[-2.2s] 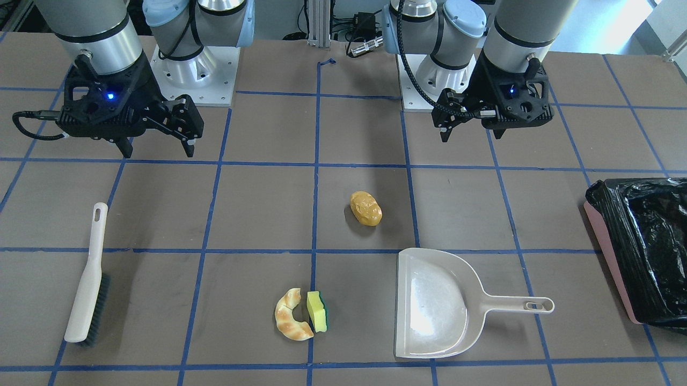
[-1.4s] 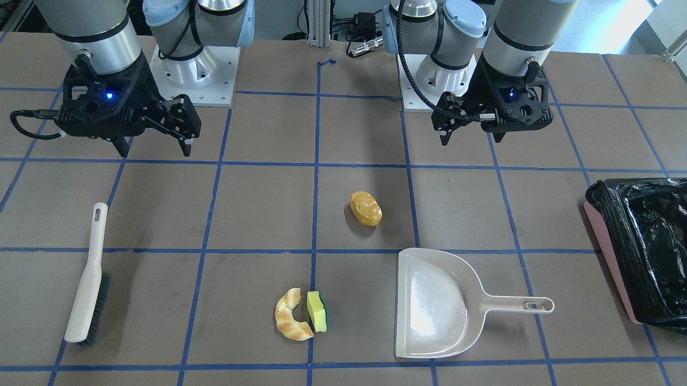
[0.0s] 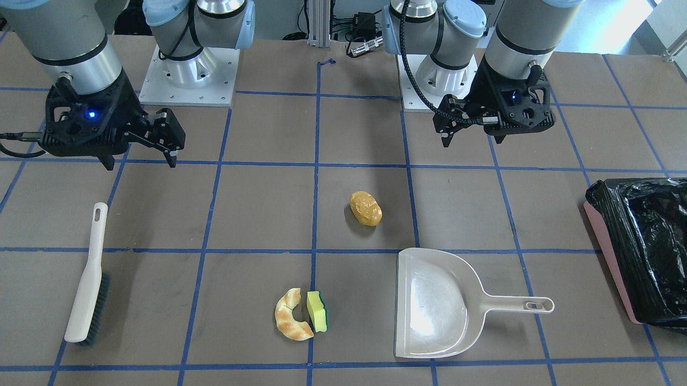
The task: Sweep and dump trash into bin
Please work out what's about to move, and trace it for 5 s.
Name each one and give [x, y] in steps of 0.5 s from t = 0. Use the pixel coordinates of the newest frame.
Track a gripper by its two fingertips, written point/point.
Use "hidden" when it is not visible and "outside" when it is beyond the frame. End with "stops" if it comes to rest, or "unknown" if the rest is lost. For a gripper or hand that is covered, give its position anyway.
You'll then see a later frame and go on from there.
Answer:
beige dustpan: [455, 303] [455, 303] [455, 303] [455, 303] [455, 303] [455, 303] [455, 303] [455, 303] [455, 304] [454, 309] [450, 318]
robot's left gripper: [493, 142]/[445, 145] [504, 155]/[458, 164] [517, 178]/[485, 204] [523, 200]/[507, 237] [522, 233]/[518, 277] [525, 269]/[531, 314] [520, 286]/[529, 328] [515, 289]/[524, 326] [507, 287]/[514, 319] [505, 295]/[509, 311] [509, 298]/[513, 314]
robot's right gripper: [171, 164]/[114, 166] [146, 175]/[88, 178] [113, 197]/[56, 202] [99, 222]/[45, 228] [95, 237]/[45, 245] [111, 223]/[68, 229] [111, 223]/[68, 225] [116, 224]/[77, 224] [114, 231]/[79, 230] [114, 230]/[80, 228] [111, 231]/[85, 229]

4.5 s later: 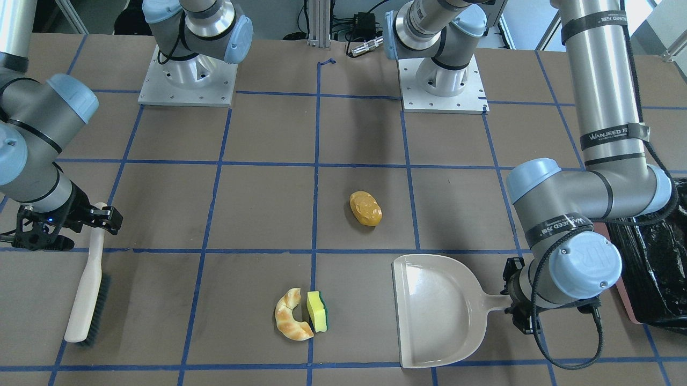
white hand brush: [88, 281] [87, 281] [85, 281] [101, 281] [135, 282] [168, 284] [202, 282] [239, 277] [272, 273] [297, 272] [328, 277]
beige dustpan: [454, 308] [451, 317] [447, 327] [437, 331] [421, 330] [405, 329] [396, 327] [395, 325] [393, 324] [389, 325] [384, 324]
curved croissant: [291, 315] [291, 315] [291, 315] [291, 315] [291, 315] [291, 315] [291, 315] [292, 315] [296, 315] [318, 316] [352, 321]
yellow-green sponge: [318, 311] [318, 311] [318, 311] [318, 311] [318, 311] [318, 311] [318, 311] [318, 311] [321, 311] [340, 314] [374, 318]
robot's left gripper: [505, 294]/[509, 312] [508, 298]/[512, 313] [512, 312]/[516, 328] [486, 323]/[490, 340] [467, 326]/[471, 342] [454, 317]/[458, 334] [446, 313]/[449, 329] [445, 311]/[447, 327] [446, 311]/[449, 327] [442, 310]/[445, 327] [435, 310]/[438, 326]
robot's right gripper: [114, 230]/[80, 228] [111, 231]/[85, 229] [109, 231]/[90, 230] [105, 231]/[93, 231] [114, 234]/[100, 234] [166, 234]/[152, 235] [218, 230]/[205, 231] [250, 228]/[238, 228] [281, 222]/[269, 222] [305, 223]/[293, 223] [339, 228]/[328, 228]

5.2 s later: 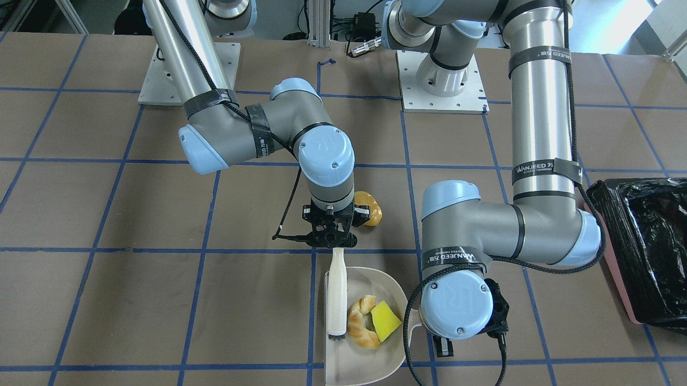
white hand brush: [337, 279] [330, 274] [318, 260] [305, 245] [299, 226] [306, 201] [316, 186] [331, 183] [348, 182] [372, 183] [376, 180]
beige dustpan: [382, 324] [375, 315] [403, 296] [434, 275] [454, 255] [456, 236] [453, 225] [445, 223] [436, 222] [425, 220] [414, 219]
curved croissant: [362, 323] [356, 314] [383, 296] [414, 277] [434, 258] [437, 239] [435, 228] [428, 226] [420, 224] [411, 223] [407, 225]
yellow-green sponge: [384, 320] [380, 314] [408, 296] [441, 278] [460, 258] [460, 239] [457, 226] [449, 223] [440, 221] [430, 219] [420, 216]
golden-brown potato: [366, 208] [366, 208] [366, 208] [366, 208] [366, 208] [366, 208] [366, 208] [366, 208] [370, 212] [385, 229] [383, 237]
robot's left gripper: [433, 309]/[436, 326] [430, 307]/[431, 324] [446, 303]/[446, 320] [486, 286]/[486, 302] [522, 246]/[521, 262] [516, 220]/[516, 235] [501, 216]/[503, 229] [493, 208]/[496, 221] [481, 203]/[484, 216] [469, 201]/[472, 214] [462, 202]/[465, 215]
robot's right gripper: [344, 228]/[332, 227] [339, 222]/[328, 221] [318, 218]/[306, 217] [306, 203]/[294, 202] [304, 175]/[293, 174] [311, 151]/[300, 149] [327, 142]/[316, 140] [337, 145]/[326, 142] [360, 146]/[350, 144] [384, 151]/[374, 149] [389, 150]/[379, 149]

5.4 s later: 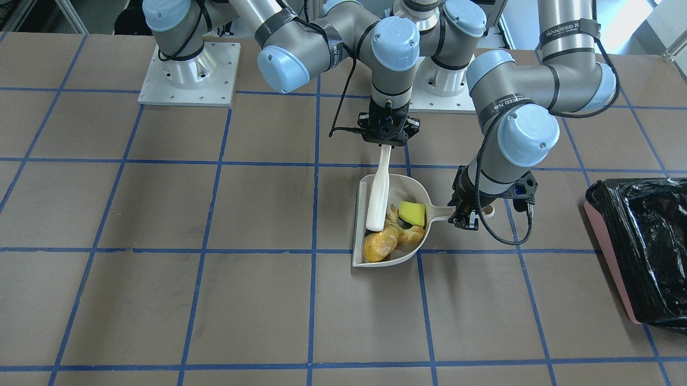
white hand brush: [380, 178] [371, 170] [351, 172] [324, 182] [293, 194] [217, 224] [141, 254] [94, 275] [86, 284] stops
beige dustpan: [405, 219] [400, 220] [424, 219] [466, 217] [510, 214] [572, 206] [635, 199] [675, 198] [682, 200] [685, 197] [685, 191]
curved croissant: [404, 226] [397, 225] [418, 223] [458, 220] [500, 217] [565, 208] [629, 200] [666, 196] hidden hidden hidden
yellow-green sponge: [412, 213] [406, 214] [428, 213] [469, 210] [512, 206] [577, 198] [642, 190] [678, 187] hidden hidden hidden
golden-brown potato: [381, 243] [381, 246] [408, 245] [451, 243] [497, 241] [564, 233] [631, 226] [669, 223] hidden hidden hidden
robot's left gripper: [452, 208]/[452, 221] [446, 217]/[446, 229] [459, 220]/[458, 232] [504, 219]/[505, 233] [567, 213]/[569, 226] [641, 199]/[645, 213] outside outside outside outside outside
robot's right gripper: [391, 145]/[380, 144] [383, 137]/[372, 136] [364, 120]/[353, 119] [352, 118]/[340, 117] [306, 152]/[293, 150] [220, 185]/[206, 185] [141, 200]/[126, 200] [102, 226]/[88, 226] [100, 236]/[87, 236] stops

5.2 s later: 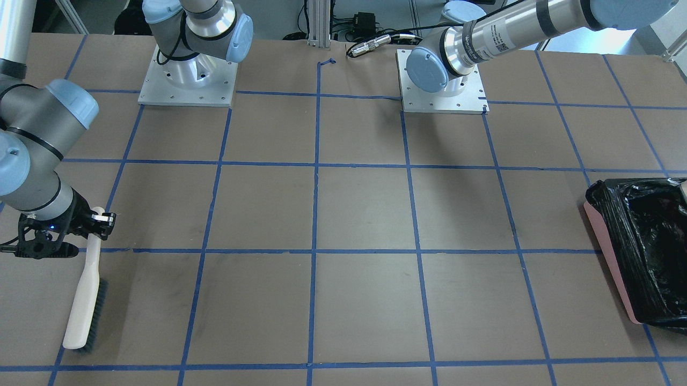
beige dustpan: [685, 190] hidden hidden hidden hidden [620, 249] [588, 269] [541, 298] [495, 327] [474, 331] [467, 320]
robot's left gripper: outside outside outside outside outside outside [652, 276]/[655, 294] [595, 308]/[601, 327] [554, 329]/[560, 347] [527, 318]/[530, 335] [517, 304]/[519, 320]
robot's right gripper: [104, 236]/[91, 235] [103, 238]/[85, 237] [104, 239]/[81, 238] [103, 240]/[65, 238] [93, 226]/[43, 224] [89, 205]/[33, 201] [136, 189]/[74, 189] [160, 166]/[99, 168] [170, 159]/[112, 162] stops

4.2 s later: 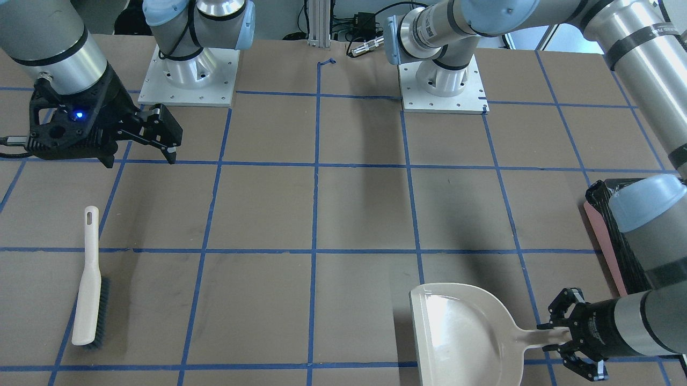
beige dustpan: [479, 338] [471, 327] [464, 316] [460, 311] stops
robot's left gripper: [542, 328]/[547, 347] [523, 312]/[525, 329] [516, 302]/[517, 318] [512, 301]/[514, 317] [511, 303]/[513, 319] [509, 288]/[513, 317] [522, 287]/[531, 330] [558, 296]/[570, 346] [573, 274]/[577, 322] [563, 240]/[546, 279] [531, 200]/[494, 224]
robot's right gripper: [171, 160]/[114, 163] [168, 160]/[111, 161] [171, 159]/[115, 160] [168, 150]/[110, 150] [162, 142]/[102, 142] [167, 140]/[108, 141] [170, 140]/[112, 142] [169, 140]/[111, 143] stops

